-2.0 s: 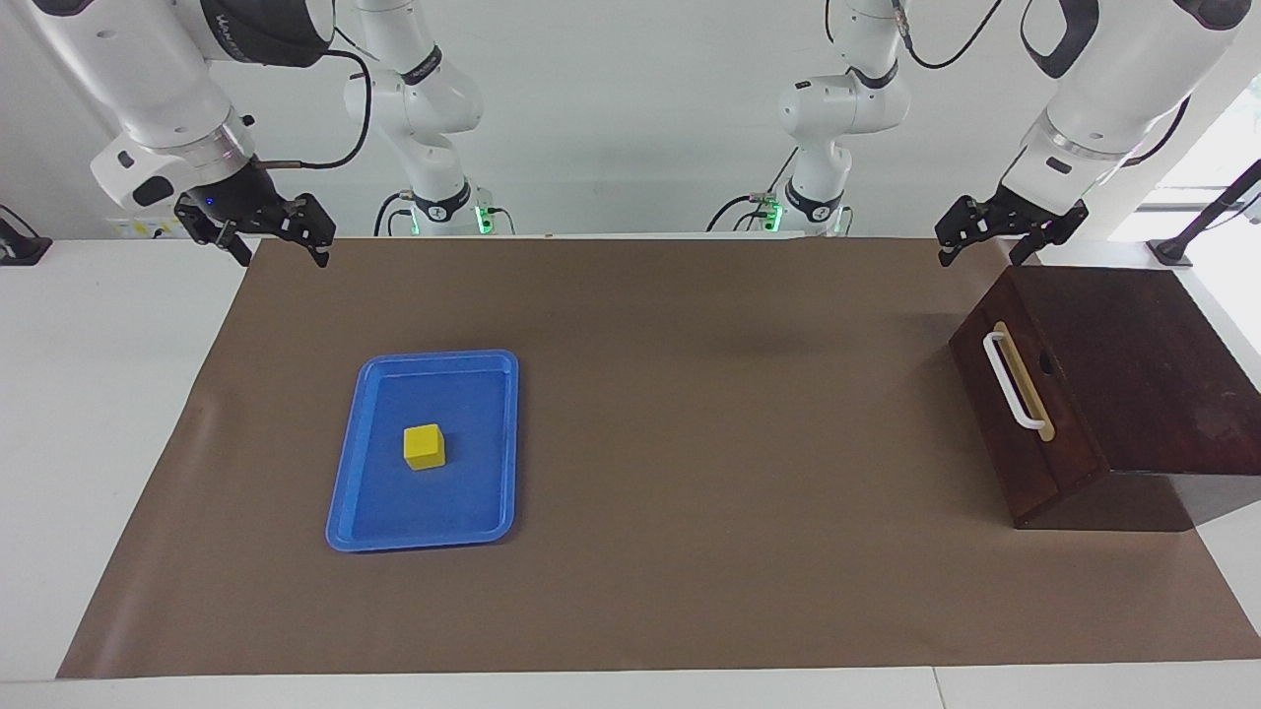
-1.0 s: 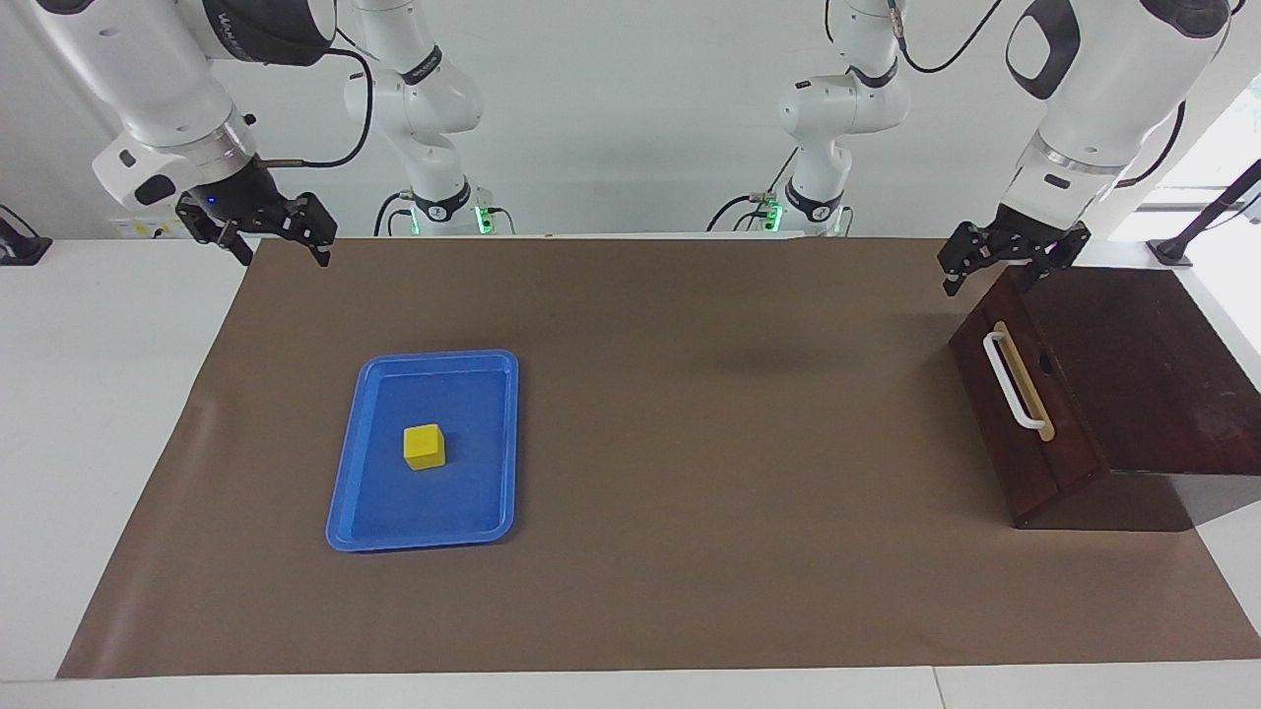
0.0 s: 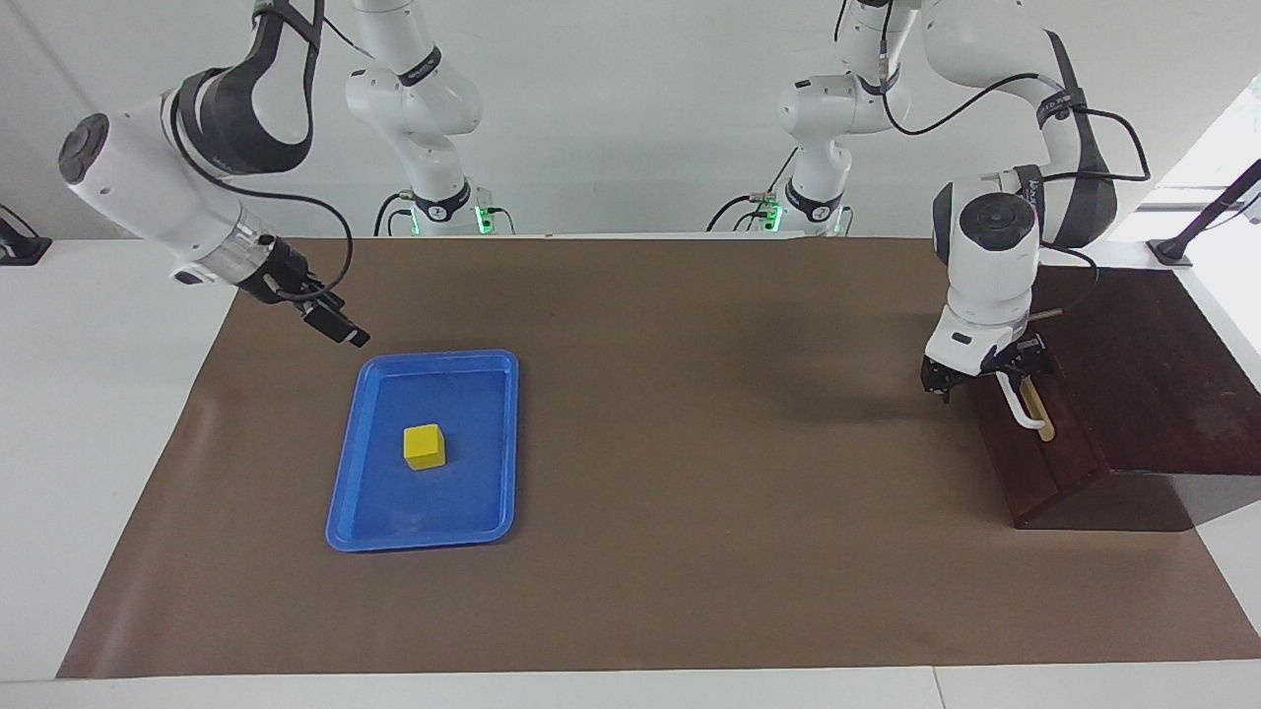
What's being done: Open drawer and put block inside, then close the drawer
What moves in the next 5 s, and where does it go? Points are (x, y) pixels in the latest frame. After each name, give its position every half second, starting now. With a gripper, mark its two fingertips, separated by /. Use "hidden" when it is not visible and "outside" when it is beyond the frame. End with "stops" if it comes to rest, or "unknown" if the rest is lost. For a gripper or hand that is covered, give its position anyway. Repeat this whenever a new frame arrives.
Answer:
yellow block: (424, 447) (424, 447) (424, 447) (424, 447) (424, 447) (424, 447) (424, 447) (426, 444) (455, 439) (556, 410) (670, 376)
wooden drawer with white handle: (1088, 386) (1086, 386) (1059, 388) (1028, 388) (1011, 388) stops
robot's left gripper: (950, 398)/(1014, 386) (961, 401)/(1025, 389) (914, 419)/(974, 407) (884, 418)/(944, 409) (874, 421)/(934, 412) (892, 408)/(956, 392) (878, 315)/(935, 294) (827, 302)/(869, 271) (823, 325)/(833, 280) (776, 321)/(770, 272) (756, 356)/(744, 306)
robot's right gripper: (341, 309)/(365, 341) (374, 360)/(383, 401) (390, 402)/(398, 446) (396, 414)/(403, 459) (404, 420)/(412, 465) (411, 421)/(419, 466) (415, 427)/(421, 462) (419, 434)/(423, 461) (433, 438)/(437, 465) (554, 393)/(564, 422) (655, 365)/(665, 394)

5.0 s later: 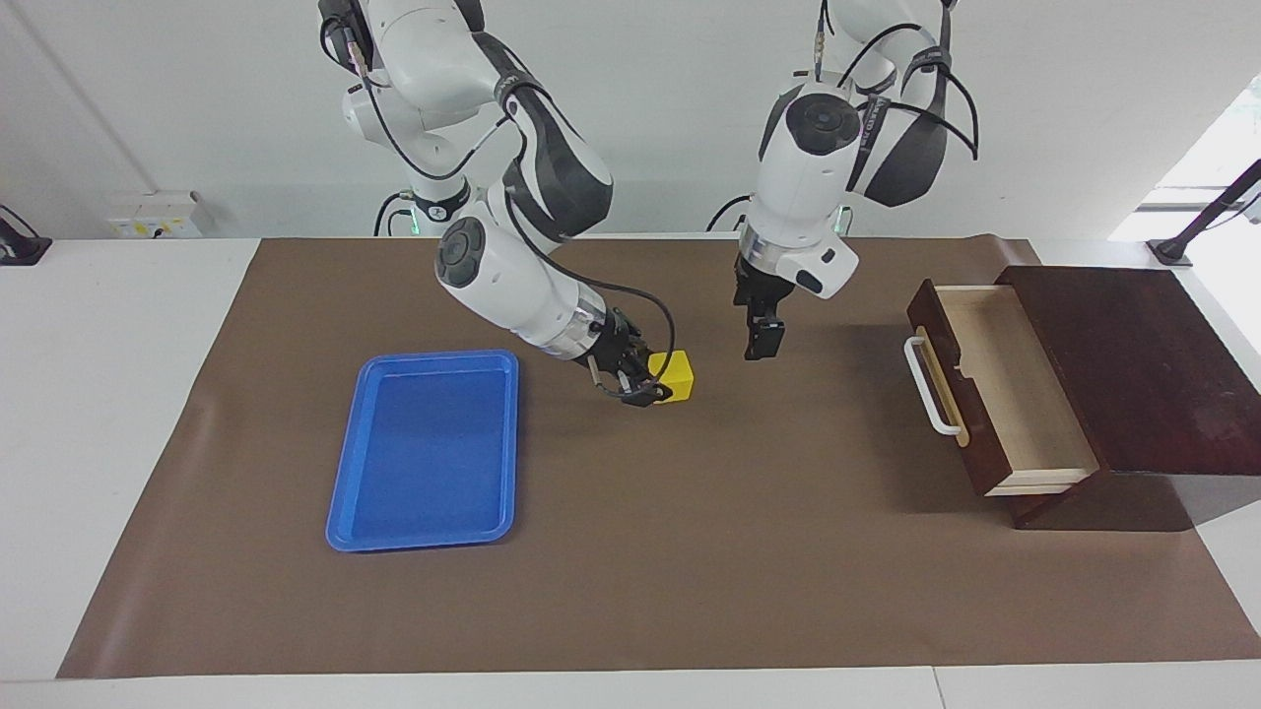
yellow block: (670, 376) (683, 373) (684, 372) (682, 372) (681, 371) (677, 369) (705, 362) (888, 330) (989, 335) (993, 350) (987, 362)
robot's left gripper: (756, 356)/(744, 306) (727, 375)/(708, 326) (712, 382)/(692, 335) (696, 394)/(678, 347) (695, 392)/(684, 364) (694, 392)/(683, 364) (710, 386)/(699, 358) (913, 346)/(899, 314) (1021, 359)/(1007, 328) (1015, 371)/(1002, 342) (1008, 380)/(991, 338)
robot's right gripper: (655, 365)/(665, 394) (670, 361)/(679, 390) (670, 361)/(678, 391) (670, 361)/(678, 391) (668, 359)/(677, 388) (667, 358)/(675, 387) (646, 341)/(657, 394) (609, 348)/(616, 403) (492, 338)/(512, 384) (399, 330)/(446, 353) (304, 300)/(372, 302)

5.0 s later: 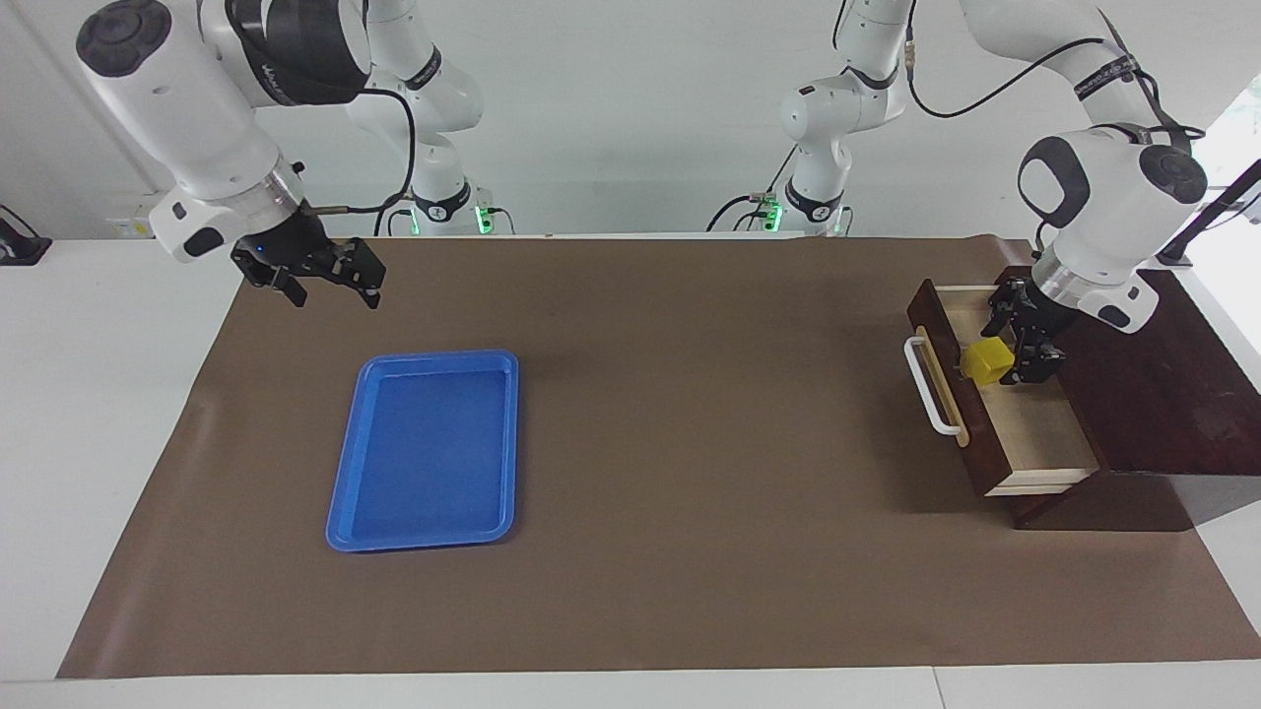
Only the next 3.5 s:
wooden drawer with white handle: (1009, 388) (1009, 388) (1024, 384) (1076, 386) (1087, 386) stops
robot's left gripper: (1008, 380)/(991, 338) (918, 386)/(907, 335) (971, 394)/(955, 345) (1021, 391)/(1004, 343) (1029, 390)/(1017, 343) (957, 315)/(988, 277) (926, 285)/(980, 267) (918, 295)/(978, 287)
robot's right gripper: (304, 300)/(372, 302) (255, 260)/(330, 251) (260, 272)/(334, 262) stops

